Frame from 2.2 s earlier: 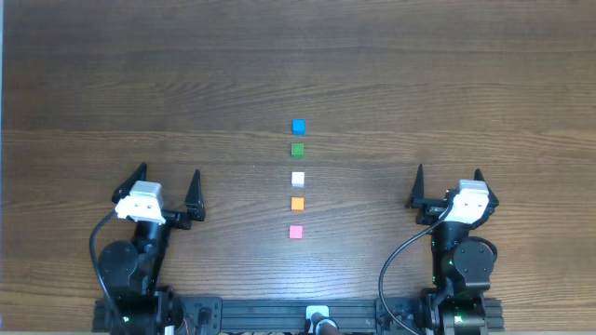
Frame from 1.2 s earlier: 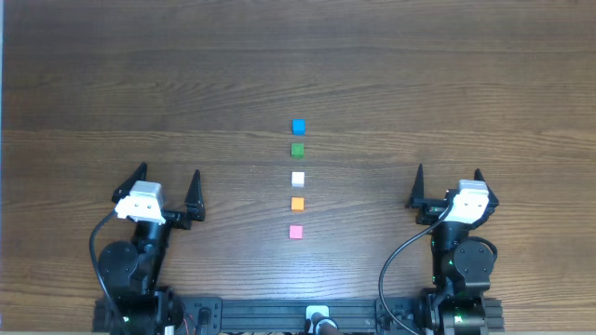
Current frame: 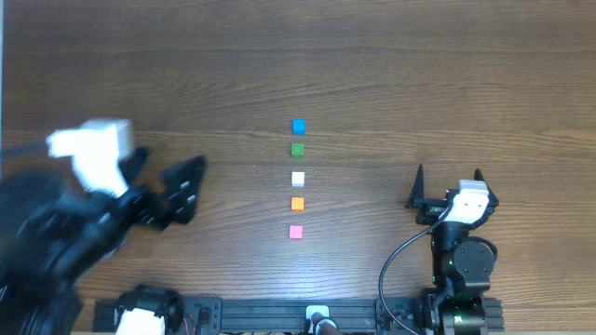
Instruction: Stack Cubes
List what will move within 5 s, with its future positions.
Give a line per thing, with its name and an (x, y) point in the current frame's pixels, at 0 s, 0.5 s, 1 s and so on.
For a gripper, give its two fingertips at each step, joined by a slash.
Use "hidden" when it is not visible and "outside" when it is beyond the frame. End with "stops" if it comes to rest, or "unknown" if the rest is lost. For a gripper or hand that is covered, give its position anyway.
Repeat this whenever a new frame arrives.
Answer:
robot's left gripper: (148, 149)/(201, 157) (232, 177)/(284, 176) (270, 220)/(319, 218) (275, 235)/(319, 232) (278, 236)/(320, 236) (283, 237)/(312, 238) (285, 236)/(309, 238) (285, 234)/(306, 235) (290, 234)/(300, 234) (288, 235)/(297, 235) (296, 180)/(306, 180)

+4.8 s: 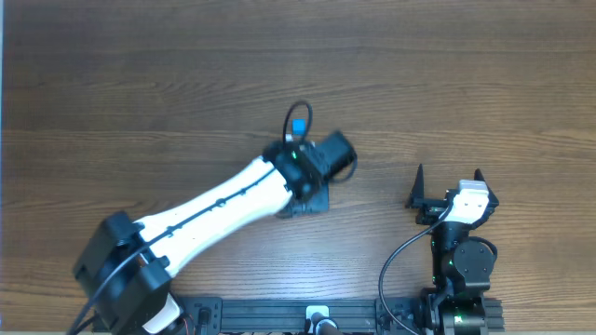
robot's left gripper: (297, 207)/(306, 207) (294, 171)/(304, 170) (294, 177)/(303, 176) (294, 181)/(303, 181) (296, 179)/(305, 179) (294, 178)/(303, 177) (293, 179)/(302, 179) (294, 178)/(303, 178) (294, 178)/(303, 178) (292, 178)/(305, 178) (288, 182)/(309, 182)

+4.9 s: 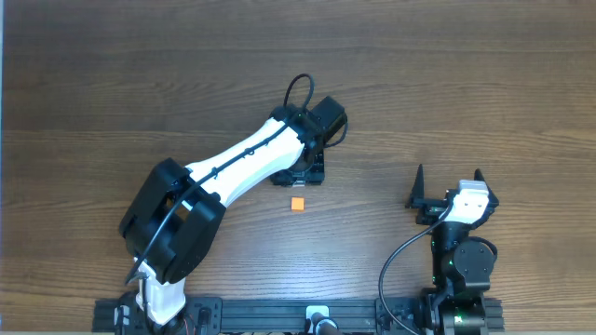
robot's left gripper: (288, 179)/(308, 179) (292, 203)/(313, 204) (290, 211)/(310, 212) (290, 207)/(309, 208) (294, 208)/(302, 209) (294, 204)/(303, 205) (294, 180)/(303, 180) stops

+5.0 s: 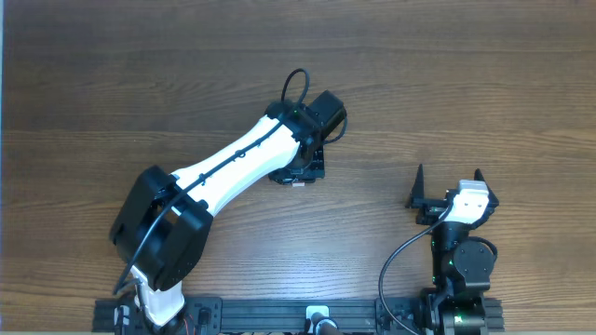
robot's left gripper: (294, 177)/(303, 177) (293, 177)/(302, 176) (292, 176)/(303, 176) (292, 176)/(303, 176) (290, 177)/(305, 177) (276, 177)/(318, 176) (257, 158)/(303, 156) (221, 127)/(273, 120) (201, 78)/(258, 62) (125, 61)/(182, 38) (98, 135)/(151, 120)

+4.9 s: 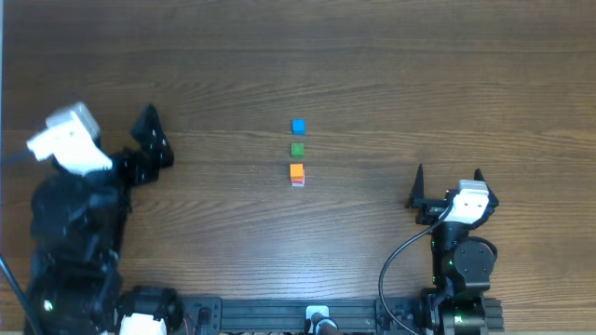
robot's left gripper: (97, 121)/(151, 105) (124, 162)/(173, 159) (143, 167)/(192, 169) stops
robot's right gripper: (422, 166)/(474, 170) (423, 166)/(474, 170) (422, 166)/(474, 170) (422, 166)/(474, 170) (422, 166)/(474, 170) (423, 166)/(474, 170) (423, 166)/(474, 170) (421, 164)/(472, 168) (421, 124)/(475, 126) (358, 99)/(405, 97) (307, 113)/(351, 110)

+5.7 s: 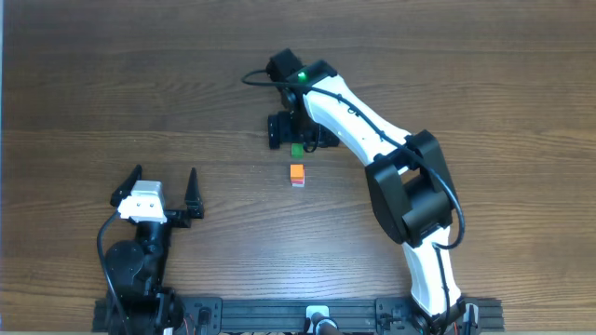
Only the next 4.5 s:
robot's right gripper: (280, 147)/(320, 145) (281, 153)/(315, 152) (283, 152)/(310, 151) (289, 153)/(301, 153) (292, 153)/(298, 152) (298, 132)/(305, 132) (294, 164)/(301, 163) stops

